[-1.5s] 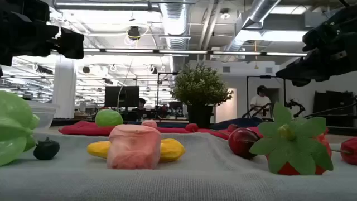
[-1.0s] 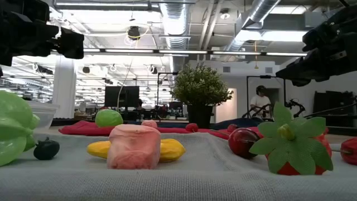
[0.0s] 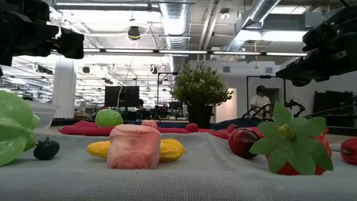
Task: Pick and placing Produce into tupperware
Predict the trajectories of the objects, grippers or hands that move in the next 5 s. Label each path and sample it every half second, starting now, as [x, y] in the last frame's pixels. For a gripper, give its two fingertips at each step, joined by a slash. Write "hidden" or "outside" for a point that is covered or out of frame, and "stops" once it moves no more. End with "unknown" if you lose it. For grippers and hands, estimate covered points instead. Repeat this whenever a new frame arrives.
robot's left gripper: [82, 38]/[58, 32] [82, 38]/[58, 32] [82, 38]/[58, 32] [82, 38]/[59, 31] [89, 18]/[70, 5] [95, 15]/outside [109, 31]/[103, 13] [120, 52]/[119, 35] [115, 88]/[119, 78] [113, 101]/[118, 94] [110, 119]/[117, 112]
robot's right gripper: [278, 75]/[276, 76] [278, 75]/[276, 76] [278, 75]/[276, 76] [277, 68]/[274, 69] [267, 47]/[266, 51] [268, 41]/[267, 44] [257, 44]/[256, 46] [252, 82]/[251, 84] [258, 79]/[257, 81] [264, 84]/[262, 86] [264, 84]/[262, 86]

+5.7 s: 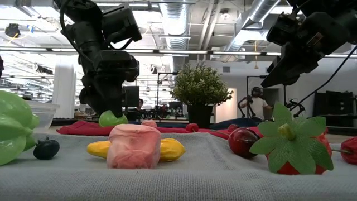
green lime: [113, 119] [116, 118] [118, 117] [117, 112] [102, 95] [71, 92] [37, 91] [9, 91] hidden hidden hidden
robot's left gripper: [108, 128]/[115, 122] [112, 127]/[120, 120] [113, 127]/[120, 119] [123, 116]/[128, 106] [102, 98]/[105, 92] [60, 89]/[58, 89] [22, 78]/[17, 82] [8, 92]/[1, 95] [7, 98]/outside [10, 100]/outside [36, 88]/[28, 89]

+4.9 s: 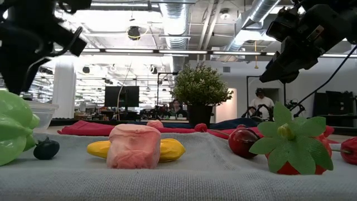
robot's left gripper: [22, 91]/[11, 96] [112, 12]/outside outside outside outside outside outside stops
robot's right gripper: [263, 78]/[261, 80] [261, 59]/[258, 62] [275, 24]/[271, 27] [272, 80]/[270, 83] [271, 104]/[271, 106] [265, 116]/[266, 118] [266, 136]/[268, 136] [264, 118]/[265, 119] [286, 126]/[287, 126] [298, 130]/[299, 130] [305, 138]/[307, 138]

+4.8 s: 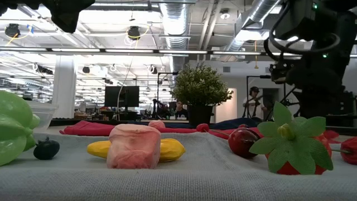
small red berry with stem: hidden hidden hidden hidden hidden hidden hidden [250, 97] [199, 20] [160, 24] [139, 18]
robot's left gripper: outside outside outside outside outside outside outside outside [103, 13]/outside [119, 20]/outside [122, 28]/[115, 1]
robot's right gripper: [304, 135]/[305, 135] [304, 138]/[304, 138] [299, 132]/[299, 132] [300, 128]/[300, 128] [299, 129]/[301, 129] [302, 136]/[304, 136] [303, 135]/[303, 135] [266, 100]/[266, 100] [210, 32]/[210, 32] [171, 39]/[171, 39] [141, 36]/[141, 36]

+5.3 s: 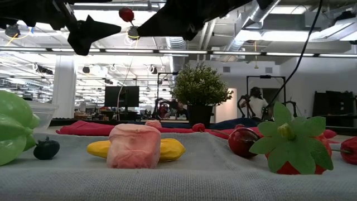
small red berry with stem: [127, 15] [122, 8] [118, 1] [118, 0] [109, 11] [103, 22] [105, 25] [105, 26] [106, 28] [106, 28] [104, 32]
robot's left gripper: [121, 28]/outside [122, 27]/outside [122, 24]/outside [121, 22]/outside [121, 18]/outside [122, 19]/[115, 0] [121, 24]/[115, 6] [120, 31]/[113, 14] [118, 29]/[115, 20] stops
robot's right gripper: [139, 32]/[139, 32] [129, 18]/[129, 18] [127, 15]/[127, 15] [127, 13]/[127, 13] [114, 36]/[114, 36] [116, 37]/[116, 37] [118, 40]/[118, 40] [118, 42]/[119, 42] [119, 42]/[119, 42] [122, 36]/[122, 37] [125, 42]/[129, 48]

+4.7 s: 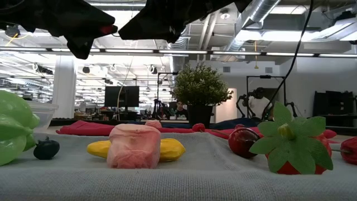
small red berry with stem: [106, 28] [103, 35] [82, 54] [49, 71] [27, 80] [19, 86] hidden hidden hidden hidden hidden
robot's left gripper: [117, 28]/[115, 22] [117, 29]/[115, 24] [95, 56]/[93, 51] [57, 78]/[55, 73] [32, 88]/[33, 83] [24, 94]/[25, 90] [23, 97]/[26, 87] [70, 66]/[68, 52] [94, 39]/[87, 25] [94, 57]/[88, 37] outside
robot's right gripper: [121, 33]/[122, 36] [137, 57]/[141, 65] [159, 76]/[161, 80] [162, 68]/[162, 75] [160, 63]/[160, 72] [160, 63]/[160, 71] [161, 64]/[161, 72] [157, 58]/[155, 66] outside outside outside

